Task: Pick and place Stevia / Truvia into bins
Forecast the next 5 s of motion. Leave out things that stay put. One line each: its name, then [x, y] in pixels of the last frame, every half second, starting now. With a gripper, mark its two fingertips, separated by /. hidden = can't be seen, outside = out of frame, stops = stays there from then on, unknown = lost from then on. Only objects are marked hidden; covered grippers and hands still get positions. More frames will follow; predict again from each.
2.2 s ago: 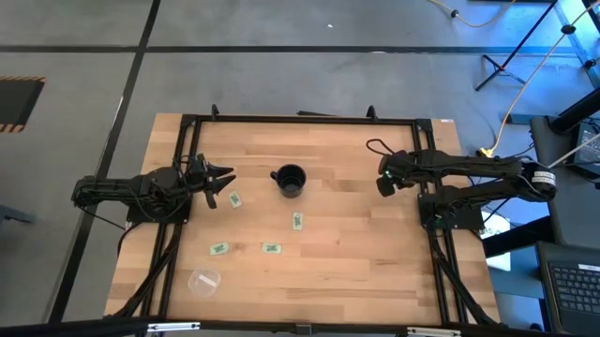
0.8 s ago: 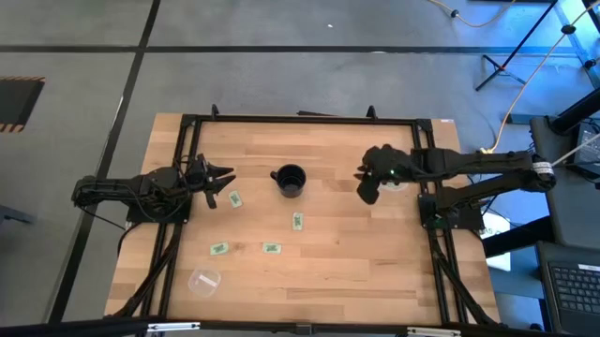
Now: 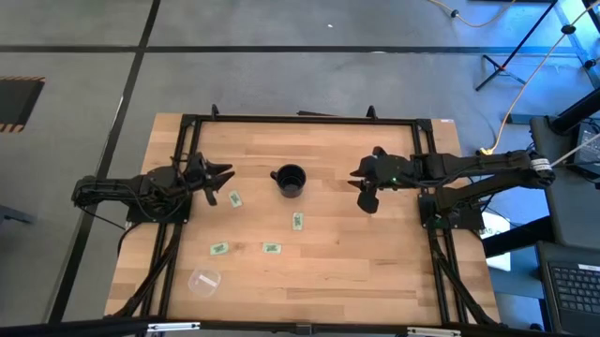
robot's left gripper: [232, 166]/[235, 172] [235, 174]/[236, 181] [235, 174]/[236, 181] [236, 176]/[236, 182] [237, 181]/[237, 188] [239, 212]/[238, 219] [231, 239]/[229, 246] [230, 237]/[228, 244] [228, 237]/[226, 244] stops
robot's right gripper: [349, 183]/[351, 176] [343, 180]/[345, 172] [346, 176]/[347, 168] [356, 171]/[356, 164] [366, 172]/[367, 165] stops

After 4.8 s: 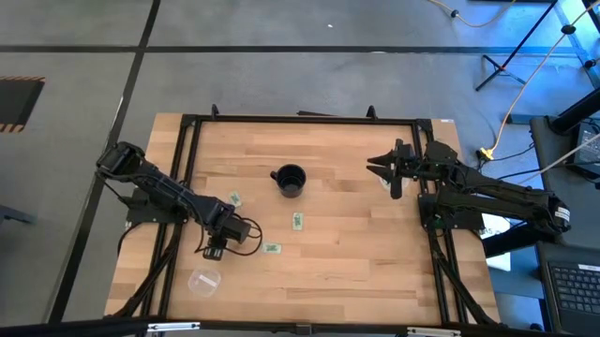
robot's left gripper: [225, 237]/[223, 244] [225, 239]/[223, 246] [226, 240]/[225, 247] [227, 241]/[226, 246] [227, 243]/[227, 245] [226, 242]/[226, 242] [229, 248]/[229, 248] [215, 273]/[215, 274] [209, 279]/[209, 279] [207, 274]/[207, 274] [209, 271]/[209, 271]

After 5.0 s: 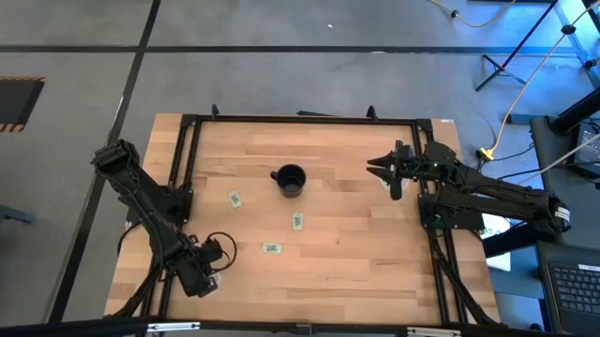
robot's left gripper: [209, 271]/[209, 271] [211, 269]/[211, 270] [210, 268]/[213, 275] [224, 255]/[226, 259] [245, 217]/[246, 226] [233, 199]/[236, 207] [233, 202]/[234, 209] [235, 199]/[236, 207] [235, 199]/[236, 207] [237, 203]/[237, 205] [238, 203]/[238, 203]

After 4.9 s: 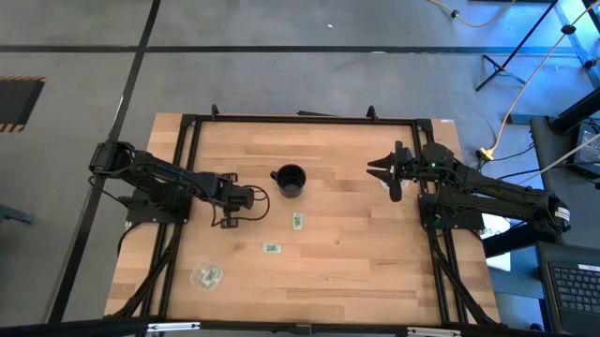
green and white sweetener packet: hidden hidden [232, 259] [216, 276] hidden hidden hidden [212, 277] stops
robot's left gripper: [238, 203]/[238, 204] [245, 221]/[245, 221] [233, 261]/[233, 261] [219, 293]/[219, 293] [213, 284]/[213, 284] [212, 271]/[212, 272] [213, 272]/[215, 275] [249, 247]/[250, 252] [265, 238]/[266, 244] stops

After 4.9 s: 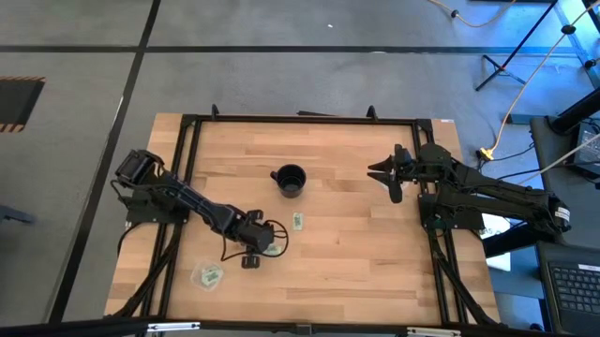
green and white sweetener packet: [272, 248] [272, 248] [256, 257] [239, 267] [216, 269] stops
robot's left gripper: [265, 241]/[265, 247] [264, 242]/[264, 245] [261, 244]/[261, 244] [236, 264]/[236, 264] [200, 269]/[200, 269] [200, 266]/[200, 266] [202, 275]/[202, 275] [206, 273]/[206, 274] [206, 271]/[208, 275] [208, 268]/[210, 271] [238, 230]/[240, 232]

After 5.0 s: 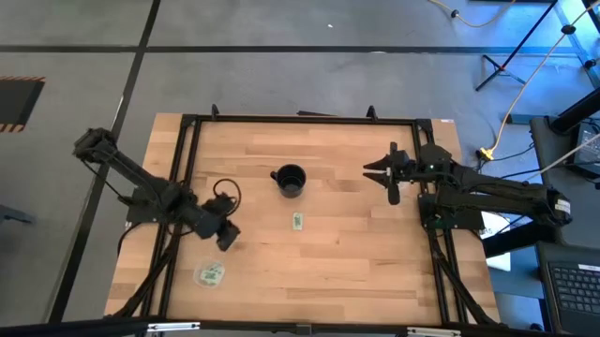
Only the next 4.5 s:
robot's left gripper: [238, 230]/[240, 232] [248, 211]/[250, 213] [251, 217]/[252, 219] [251, 216]/[253, 219] [251, 216]/[253, 219] [251, 217]/[252, 219] [254, 218]/[255, 221] [270, 216]/[272, 219] [279, 217]/[282, 219] [285, 218]/[287, 220]
robot's right gripper: [363, 175]/[364, 168] [337, 199]/[336, 191] [299, 221]/[299, 215] [293, 221]/[293, 221] [298, 220]/[298, 220] [299, 221]/[299, 221] [299, 221]/[299, 221] [297, 223]/[297, 223] stops

